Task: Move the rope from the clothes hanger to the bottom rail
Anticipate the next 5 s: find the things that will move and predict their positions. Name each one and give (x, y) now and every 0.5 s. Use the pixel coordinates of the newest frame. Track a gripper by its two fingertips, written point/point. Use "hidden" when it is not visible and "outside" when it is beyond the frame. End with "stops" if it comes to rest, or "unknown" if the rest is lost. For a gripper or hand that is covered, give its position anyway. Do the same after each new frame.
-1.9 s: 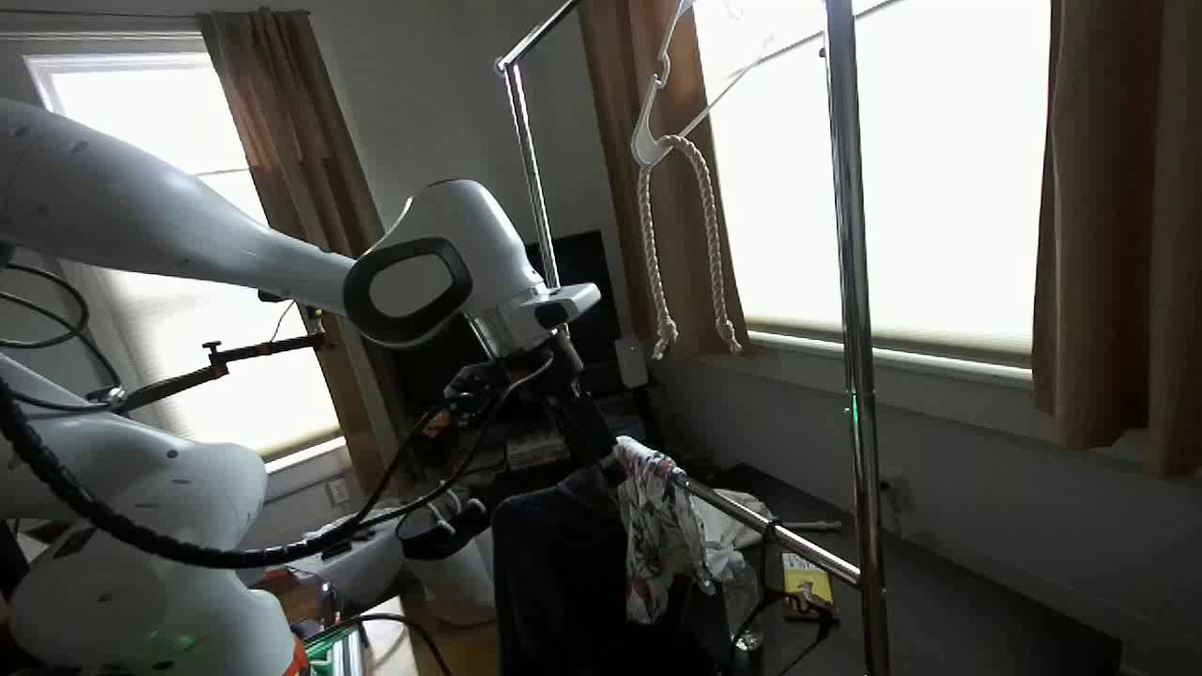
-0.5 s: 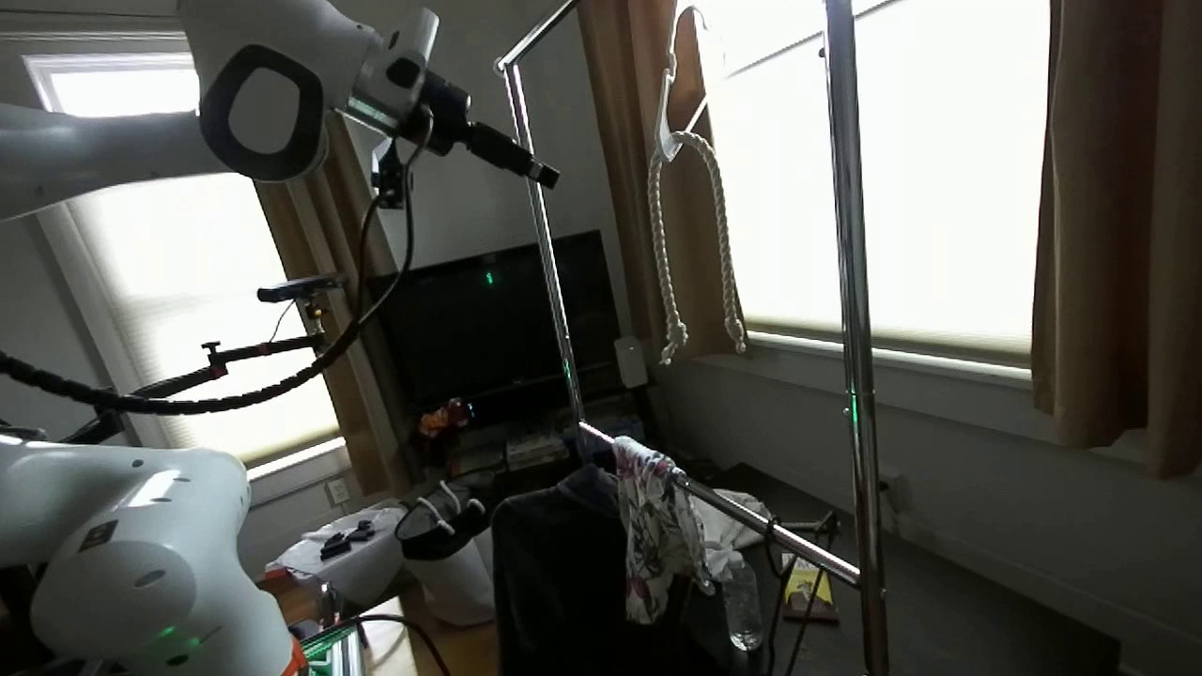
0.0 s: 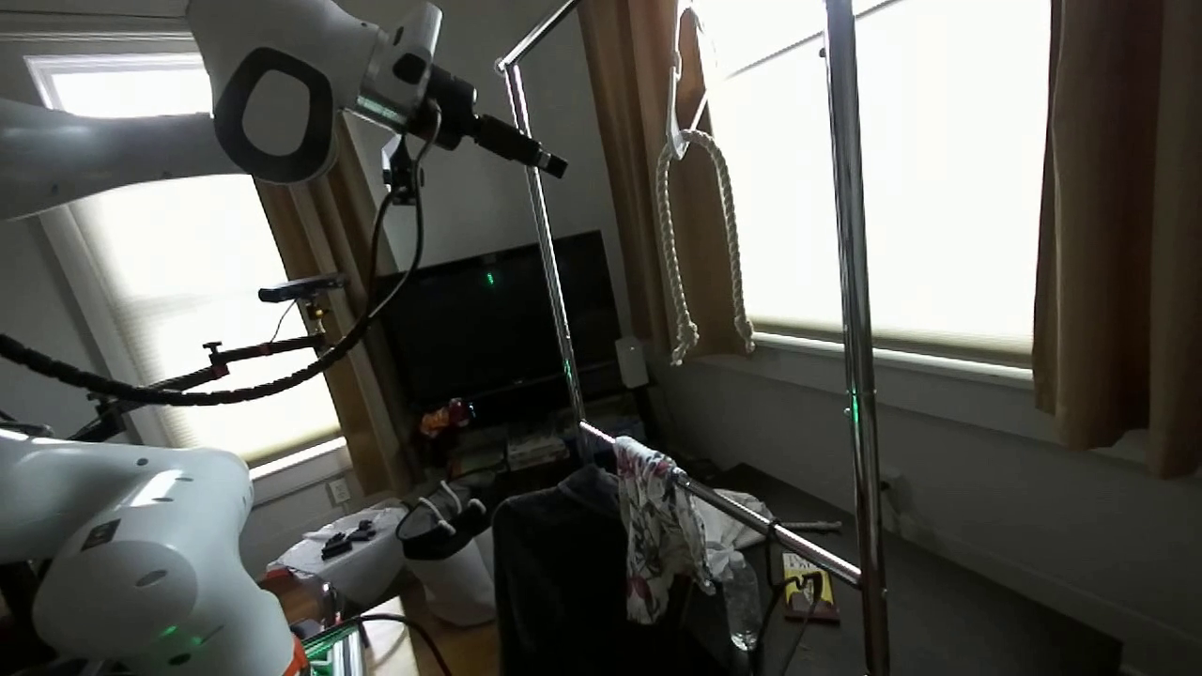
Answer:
white braided rope: (701, 246) (699, 246) (701, 246) (699, 246) (699, 246) (701, 246) (703, 246) (703, 246) (707, 243) (705, 221) (680, 178)
white plastic clothes hanger: (691, 71) (689, 71) (689, 71) (689, 71) (689, 71) (690, 71) (691, 71) (692, 71) (694, 71) (683, 65) (665, 53)
gripper: (568, 169)/(546, 160) (608, 107)/(585, 127) (621, 104)/(599, 130) (639, 85)/(628, 119) (630, 137)/(621, 160) (646, 145)/(636, 156) (665, 141)/(661, 144) (678, 148)/(678, 150) (687, 149)/(687, 149) (687, 132)/(687, 132) (651, 82)/(649, 84)

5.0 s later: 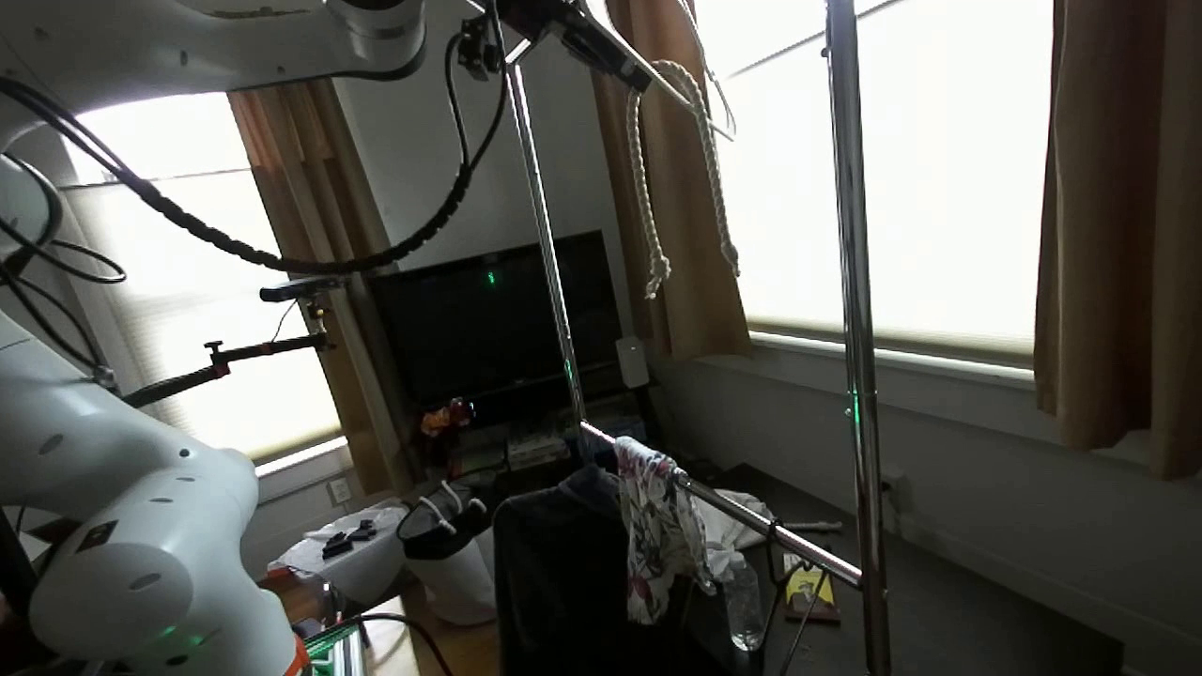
white braided rope: (680, 178) (631, 136) (573, 98) (575, 49) (560, 34) (540, 137) (607, 297) (650, 345) (693, 392) (717, 440) (704, 474)
gripper: (651, 82)/(649, 84) (595, 36)/(591, 38) outside outside outside (518, 39)/(513, 40) (593, 213)/(589, 213) (656, 303)/(652, 302) (689, 321)/(686, 320) (714, 356)/(710, 355) (707, 405)/(704, 404)

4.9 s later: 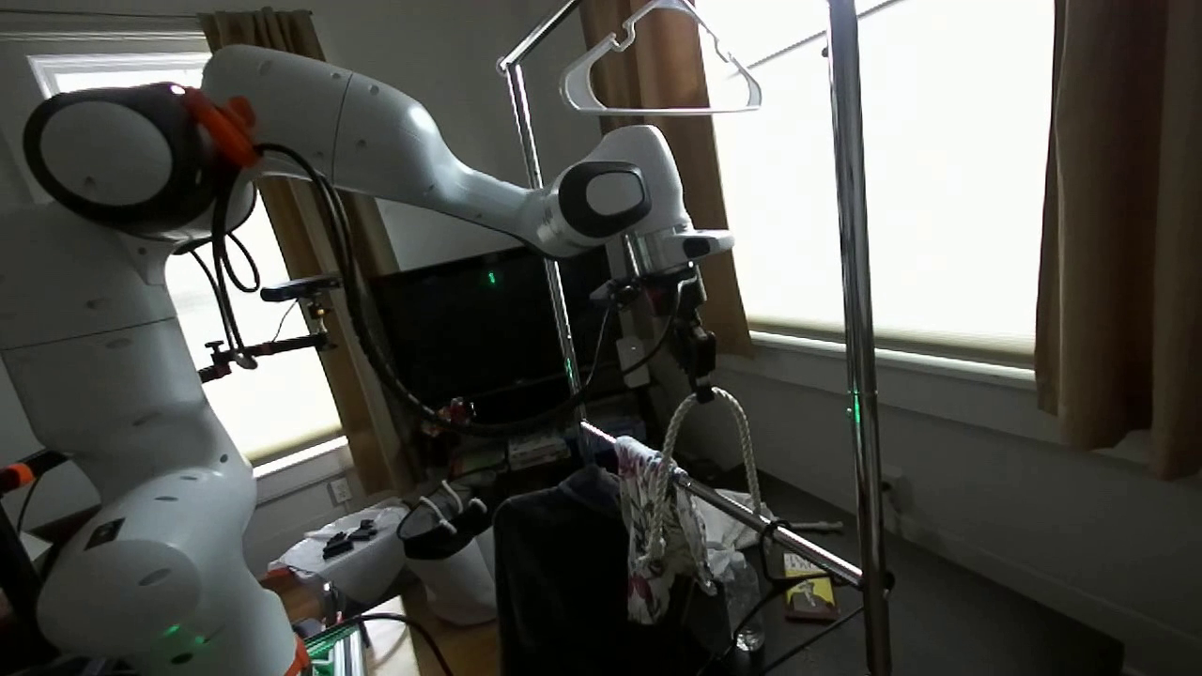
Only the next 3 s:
white braided rope: (704, 473) (703, 479) (686, 519) (690, 536) (702, 548) (721, 556) (736, 560)
gripper: (708, 400)/(705, 399) (707, 409)/(704, 408) (686, 458)/(683, 456) (706, 476)/(702, 474) (712, 476)/(709, 474) (727, 500)/(720, 494) (731, 474)/(702, 462)

